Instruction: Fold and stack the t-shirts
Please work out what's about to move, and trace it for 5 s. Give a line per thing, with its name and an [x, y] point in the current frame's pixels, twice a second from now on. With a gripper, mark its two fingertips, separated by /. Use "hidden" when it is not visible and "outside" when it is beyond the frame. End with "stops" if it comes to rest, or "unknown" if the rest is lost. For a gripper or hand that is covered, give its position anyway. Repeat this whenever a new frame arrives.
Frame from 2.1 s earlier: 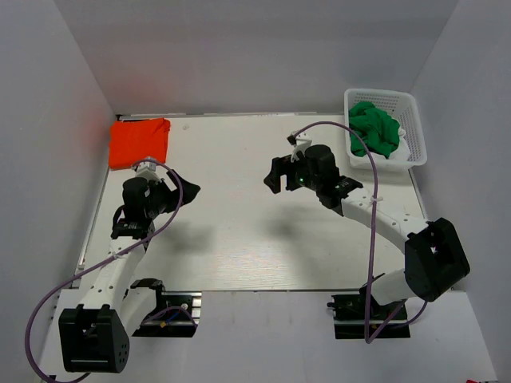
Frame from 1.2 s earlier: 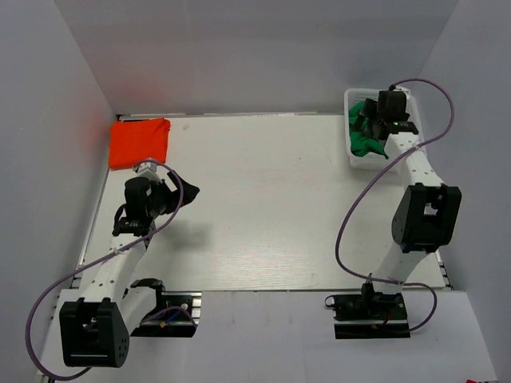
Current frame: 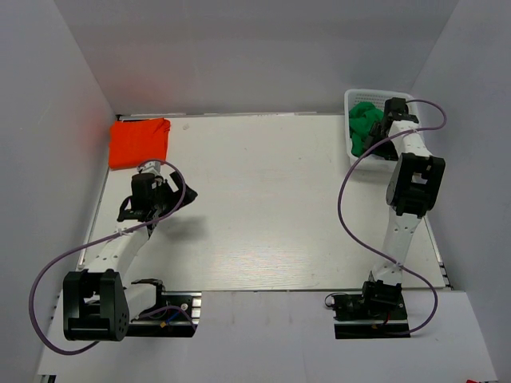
green t-shirt: [371, 129] [374, 126] [386, 108] [384, 113] [374, 125] [370, 130] [370, 130] [370, 130] [373, 122] [383, 93] [363, 81]
white t-shirt: [390, 144] [391, 142] [401, 128] [399, 128] [391, 141] [387, 146] stops
robot's right gripper: [369, 155]/[389, 162] [376, 155]/[377, 155] [412, 86]/[414, 86] [420, 62]/[423, 63] [385, 104]/[404, 107] [381, 120]/[406, 126] [378, 110]/[401, 116] [370, 124]/[388, 128] [381, 114]/[383, 114] [419, 39]/[421, 40] [373, 16]/[374, 15]

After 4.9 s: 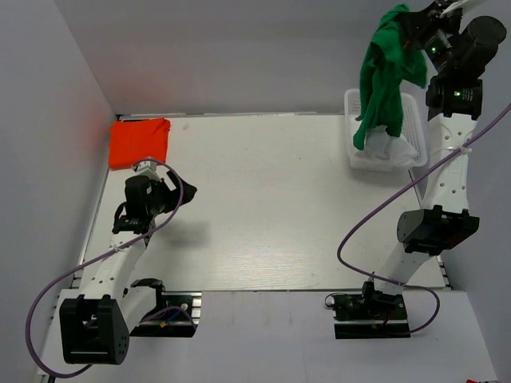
green t-shirt: [388, 72] [281, 111] [260, 219] [262, 223] [265, 212] [274, 178] [275, 175] [275, 175] [276, 175] [274, 174] [268, 172]
robot's left gripper: [175, 197]/[195, 188] [183, 192]/[200, 184] [169, 205]/[183, 188] [183, 243]/[198, 225] [194, 232]/[209, 216] [189, 201]/[207, 187] [180, 211]/[198, 197] [197, 202]/[204, 197] [203, 205]/[203, 205] [199, 209]/[199, 209] [189, 178]/[189, 178]
robot's right gripper: [397, 13]/[399, 13] [309, 41]/[310, 39] [298, 156]/[316, 159] [279, 207]/[299, 205] [274, 200]/[294, 202] [293, 162]/[315, 164] [298, 178]/[321, 179] [307, 203]/[331, 204] [295, 227]/[318, 226] [302, 220]/[302, 220] [318, 182]/[318, 182]

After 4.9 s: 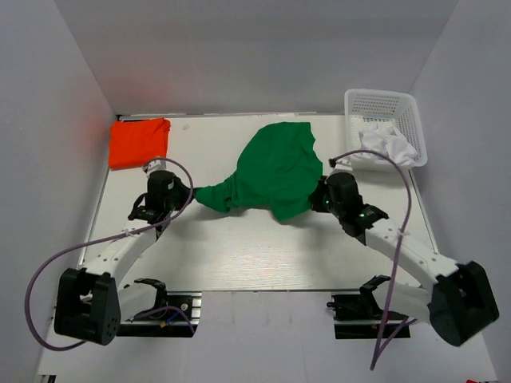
green t-shirt: [272, 173] [246, 165] [282, 158] [249, 197] [264, 220] [265, 219] [265, 217] [265, 217] [265, 216] [265, 216] [267, 211]
robot's left gripper: [193, 191]/[193, 191] [159, 126]/[159, 126] [85, 110]/[85, 110] [81, 106]/[81, 106] [167, 146]/[189, 135] [165, 154]/[187, 143] [188, 194]/[209, 185] [176, 196]/[197, 185] [180, 190]/[191, 184] [184, 182]/[184, 182] [184, 178]/[184, 178]
robot's right gripper: [310, 196]/[310, 196] [360, 121]/[360, 121] [435, 87]/[435, 87] [429, 84]/[429, 84] [311, 118]/[316, 118] [292, 136]/[315, 135] [297, 186]/[319, 188] [296, 188]/[317, 192] [296, 186]/[317, 190] [297, 185]/[318, 189] [296, 181]/[318, 185]

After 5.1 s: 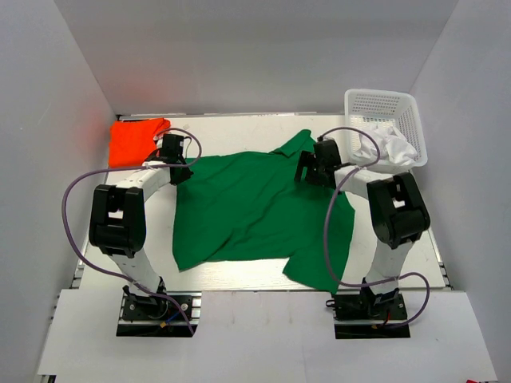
robot's left gripper: [184, 178]/[184, 178] [179, 208]/[200, 196] [189, 255]/[208, 242] [200, 251]/[200, 251] [191, 221]/[191, 221] [181, 217]/[196, 208] [179, 238]/[192, 229] [184, 243]/[189, 239] [188, 241]/[188, 241] [186, 231]/[186, 231] [186, 260]/[186, 260]

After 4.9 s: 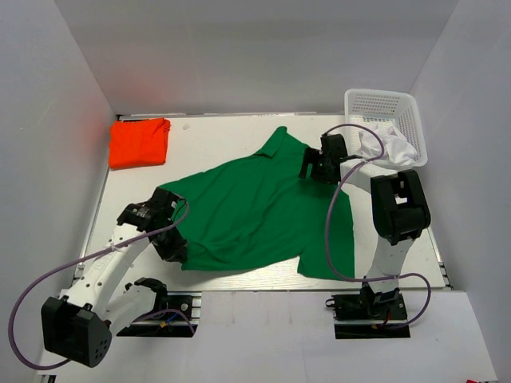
green t-shirt: [268, 212] [268, 215] [268, 216] [268, 208] [267, 182] [267, 182] [267, 182] [268, 182] [271, 180] stops
robot's left gripper: [185, 259]/[185, 258] [184, 277]/[208, 265] [191, 224]/[213, 211] [195, 199]/[216, 188] [203, 163]/[223, 154] [168, 191]/[188, 175] [185, 203]/[203, 189] [179, 223]/[198, 207] [174, 229]/[193, 213] [179, 198]/[197, 183] [179, 211]/[198, 197]
robot's right gripper: [300, 176]/[321, 180] [303, 175]/[324, 180] [292, 174]/[313, 175] [294, 174]/[316, 177] [289, 155]/[310, 153] [222, 174]/[239, 164] [214, 172]/[234, 166] [227, 167]/[248, 167] [231, 164]/[252, 165] stops

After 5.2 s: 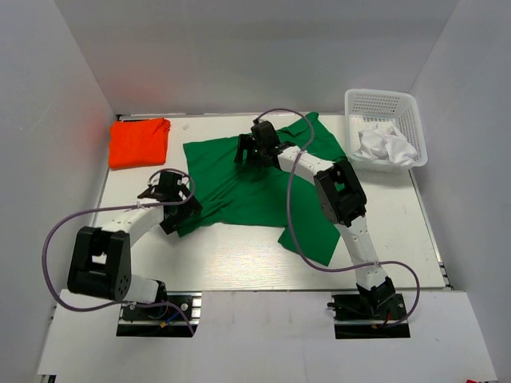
robot's left gripper: [177, 228]/[197, 213] [174, 242]/[194, 227] [188, 227]/[195, 222] [180, 205]/[180, 205] [161, 242]/[181, 226] [179, 191]/[199, 176] [216, 163]/[233, 152] [204, 141]/[222, 132] [202, 142]/[220, 133] [185, 148]/[207, 139] [172, 222]/[192, 208]
robot's right gripper: [236, 162]/[255, 164] [239, 160]/[258, 162] [240, 161]/[259, 163] [242, 163]/[260, 164] [244, 166]/[263, 165] [253, 177]/[273, 172] [259, 202]/[278, 194] [280, 220]/[301, 216] [285, 221]/[306, 220] [285, 210]/[306, 207] [304, 206]/[327, 210]

